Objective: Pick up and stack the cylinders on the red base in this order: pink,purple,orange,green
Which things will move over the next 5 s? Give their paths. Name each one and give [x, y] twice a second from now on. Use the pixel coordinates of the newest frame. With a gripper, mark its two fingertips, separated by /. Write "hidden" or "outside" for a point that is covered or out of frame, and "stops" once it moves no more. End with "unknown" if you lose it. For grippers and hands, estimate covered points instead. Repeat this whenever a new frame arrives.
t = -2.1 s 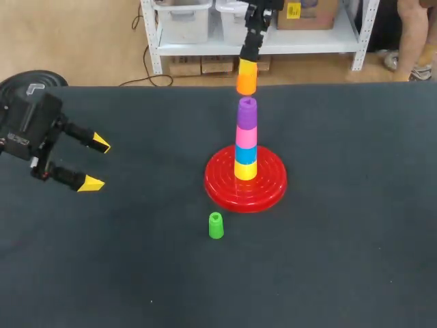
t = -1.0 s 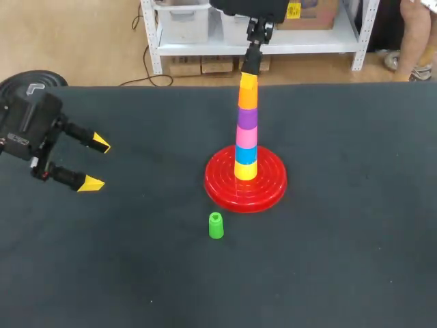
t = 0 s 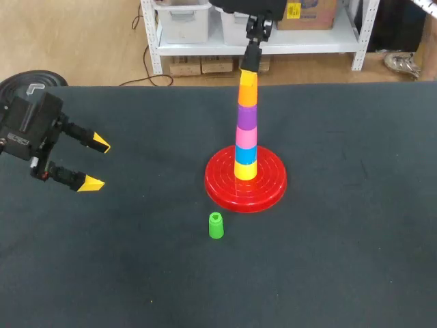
right gripper: [247, 85]/[249, 78] [245, 88]/[249, 76] [243, 91]/[249, 73] [242, 94]/[249, 71] [225, 132]/[232, 104] [208, 169]/[215, 138] [192, 206]/[199, 171] [205, 232]/[210, 196] [213, 247]/[215, 210] [216, 252]/[217, 214] [219, 251]/[219, 214]

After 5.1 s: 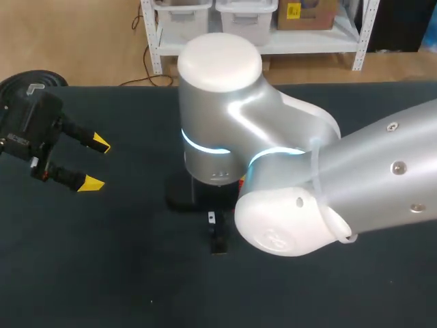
green cylinder: hidden hidden [215, 225] [211, 205] [215, 131] [239, 68] [245, 69] [249, 71] stops
right gripper: [219, 251]/[219, 214] [218, 240]/[218, 218] [215, 230]/[216, 219] [211, 210]/[212, 200] [215, 134]/[216, 125] [239, 68]/[240, 61] [244, 71]/[245, 63] [249, 73]/[249, 66] [249, 76]/[250, 68] [251, 76]/[252, 68] [249, 76]/[251, 64]

